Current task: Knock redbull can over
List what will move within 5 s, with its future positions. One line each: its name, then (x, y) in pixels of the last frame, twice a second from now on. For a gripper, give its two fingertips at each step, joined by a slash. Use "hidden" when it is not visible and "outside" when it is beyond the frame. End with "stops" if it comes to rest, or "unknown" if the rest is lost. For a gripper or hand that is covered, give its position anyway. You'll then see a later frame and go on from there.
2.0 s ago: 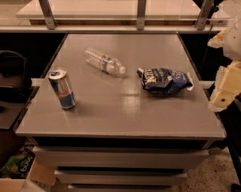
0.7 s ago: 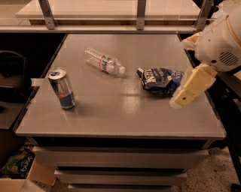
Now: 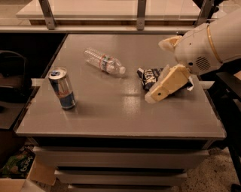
robot gripper with cream fingers: (148, 99)/(160, 45) (143, 102)/(156, 47) (125, 108)/(140, 57) (107, 110)/(122, 61) (93, 114)/(107, 66) (80, 116)/(94, 68) (68, 115)/(82, 68) (59, 112)/(74, 66) (50, 107)/(66, 67) (47, 96)/(58, 74) (50, 92)/(56, 78)

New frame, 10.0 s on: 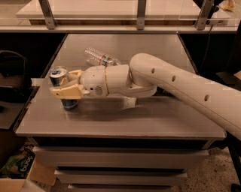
Red Bull can: (64, 88) (66, 84) (68, 80) (74, 77) (88, 76) (103, 76) (113, 79) (115, 86) (115, 89) (116, 91) (116, 92)
robot gripper with cream fingers: (51, 90)/(57, 76) (53, 88)/(59, 74) (55, 86)/(61, 71) (61, 84)/(67, 70) (76, 83)/(82, 69) (91, 83)/(97, 69) (101, 87)/(106, 73) (104, 94)/(109, 80) (104, 97)/(109, 84) (104, 99)/(110, 86) (104, 99)/(110, 86)

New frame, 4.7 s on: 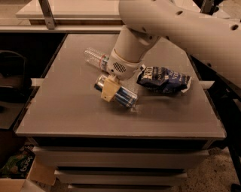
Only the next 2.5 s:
Red Bull can: (116, 91) (116, 92) (115, 93) (116, 94) (118, 94) (120, 94)
robot gripper with cream fingers: (105, 99)/(110, 85) (104, 100)/(110, 86) (104, 100)/(110, 87) (102, 102)/(110, 86) (99, 104)/(113, 80) (96, 106)/(116, 73)

